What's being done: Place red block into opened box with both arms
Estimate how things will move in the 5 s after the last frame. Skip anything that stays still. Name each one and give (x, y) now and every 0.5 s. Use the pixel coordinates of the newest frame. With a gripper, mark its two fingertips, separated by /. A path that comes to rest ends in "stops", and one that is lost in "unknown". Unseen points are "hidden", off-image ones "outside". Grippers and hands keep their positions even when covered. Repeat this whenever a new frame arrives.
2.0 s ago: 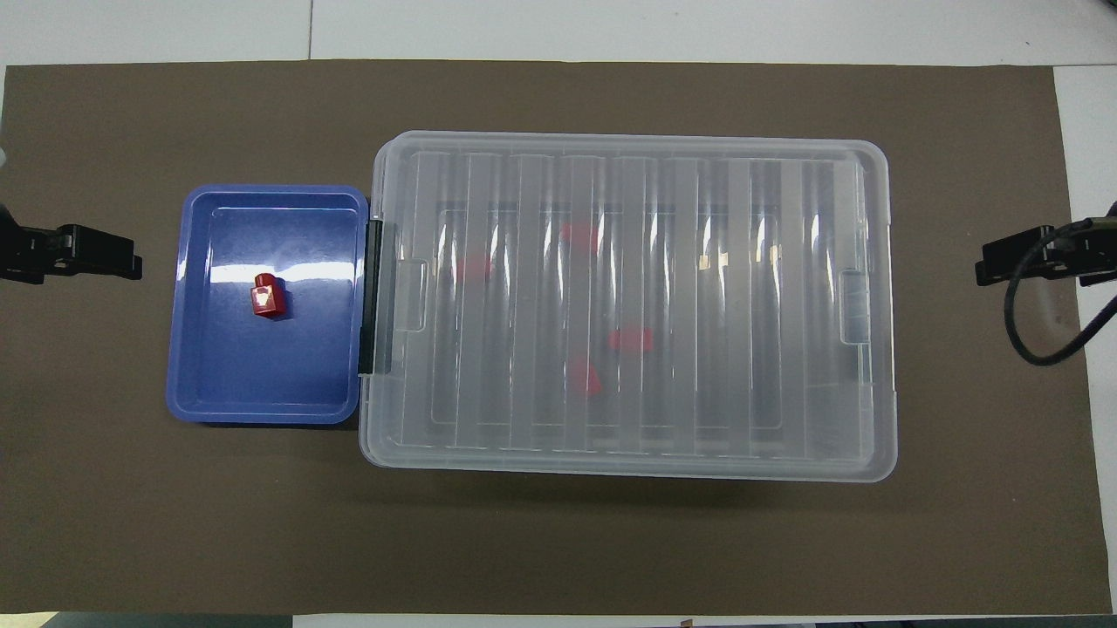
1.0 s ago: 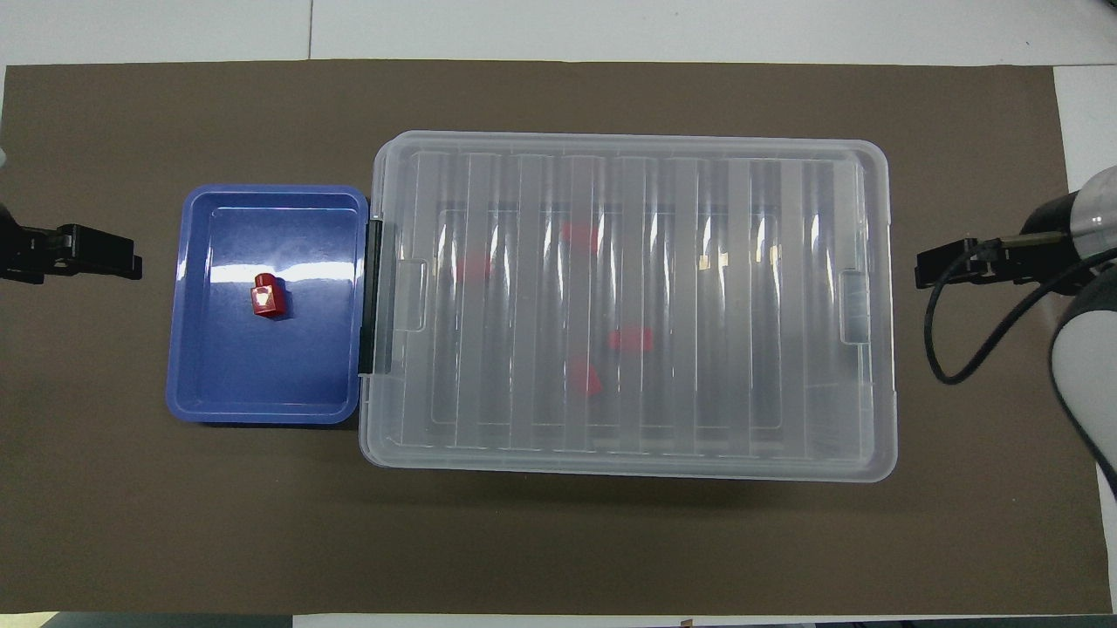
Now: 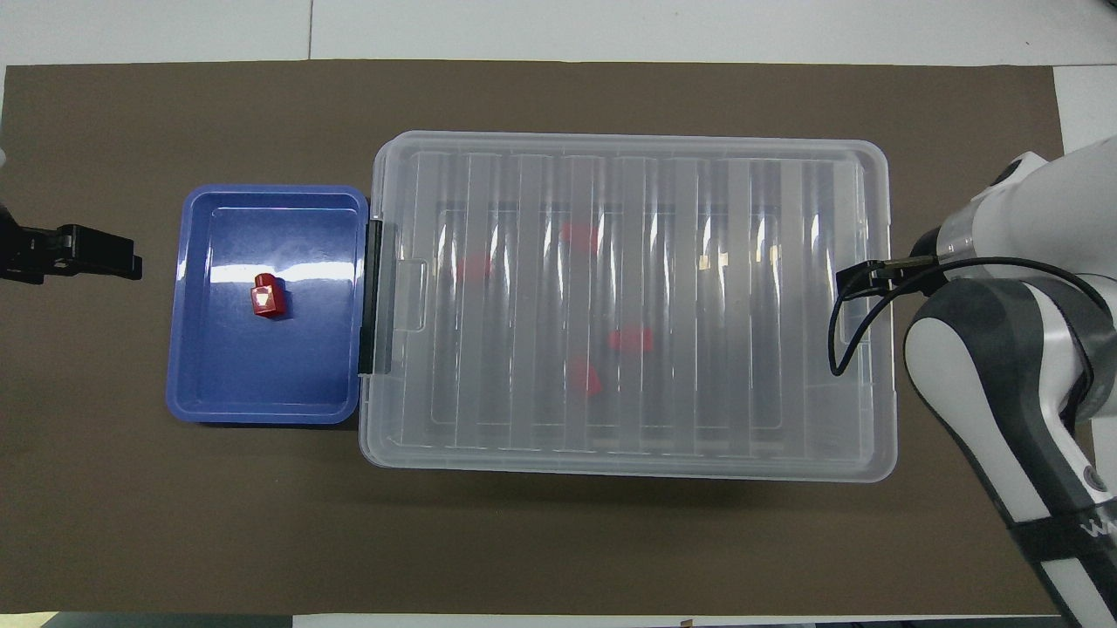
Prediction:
clear ribbed plastic lid: (632, 305) (632, 305) (634, 305) (644, 305) (661, 305) (677, 305) (689, 305) (710, 307) (731, 307) (755, 307) (788, 309)
small red block: (267, 295) (267, 295) (267, 295) (267, 295) (267, 295) (267, 295) (267, 295) (254, 282) (265, 278) (354, 300) hidden
robot's left gripper: (126, 263)/(33, 269) (126, 263)/(33, 269) (126, 263)/(33, 269) (155, 266)/(67, 271) (239, 296)/(167, 298) (287, 301)/(225, 304) (292, 301)/(239, 304) (266, 289)/(244, 292) (274, 289)/(247, 290) (377, 316)/(350, 316) (448, 332)/(422, 332)
robot's right gripper: (924, 285)/(849, 290) (924, 290)/(851, 295) (942, 295)/(870, 299) (955, 295)/(882, 298) (972, 295)/(899, 299) (988, 294)/(915, 298) (1000, 294)/(927, 297) (1021, 296)/(947, 299) (1039, 299)/(966, 301) (1063, 301)/(989, 306) (1099, 303)/(1026, 311)

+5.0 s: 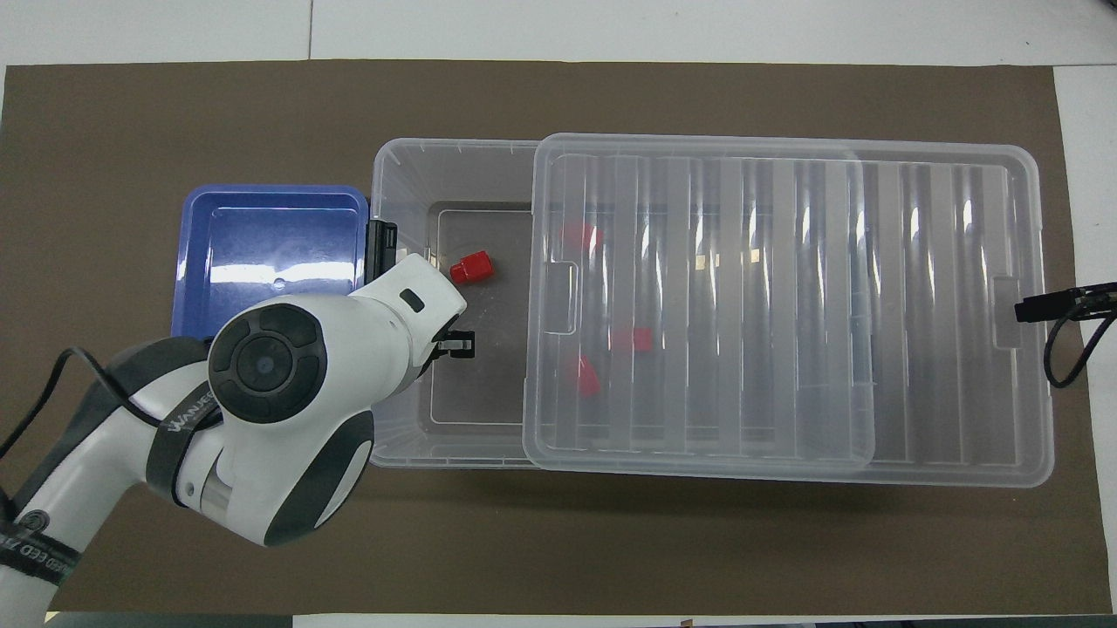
clear ribbed plastic lid: (787, 309) (799, 309) (803, 309) (803, 309) (803, 309) (803, 309) (803, 309) (803, 309) (799, 309) (778, 309) (720, 307)
robot's left gripper: (444, 334)/(418, 334) (484, 340)/(460, 341) (506, 349)/(483, 350) (521, 342)/(459, 346) (475, 339)/(402, 347) (346, 318)/(267, 326) (233, 259)/(148, 263) (162, 252)/(68, 253) (156, 266)/(62, 266) stops
robot's right gripper: (1098, 302)/(1024, 310) (1109, 305)/(1036, 314) (1114, 306)/(1040, 315) outside/(1041, 298) (1074, 282)/(986, 297) (1073, 295)/(982, 308) outside/(1083, 288) (1088, 268)/(1087, 268) (1075, 269)/(1075, 269) (1030, 267)/(1030, 268) (972, 268)/(971, 268)

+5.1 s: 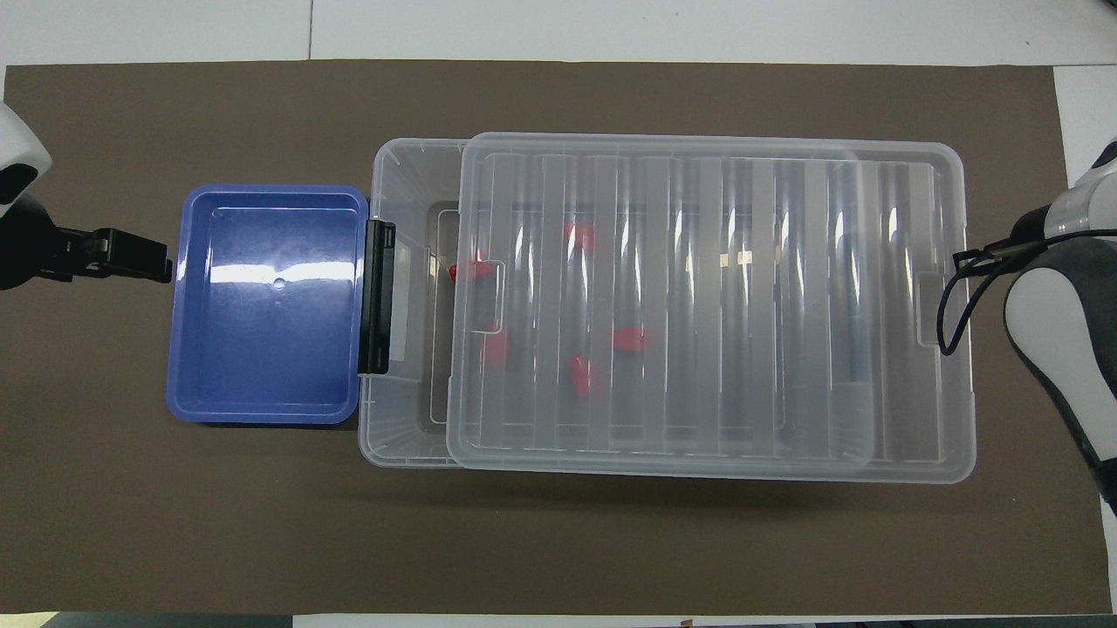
clear ribbed plastic lid: (710, 307) (681, 307) (660, 307) (638, 307) stops
robot's right gripper: (965, 268)/(964, 268) (935, 267)/(935, 267) (915, 268)/(914, 268) (899, 268)/(899, 268) (891, 270)/(891, 270) (941, 273)/(940, 273) (1034, 284)/(1000, 288) (1074, 281)/(983, 288) (1079, 276)/(987, 284) stops

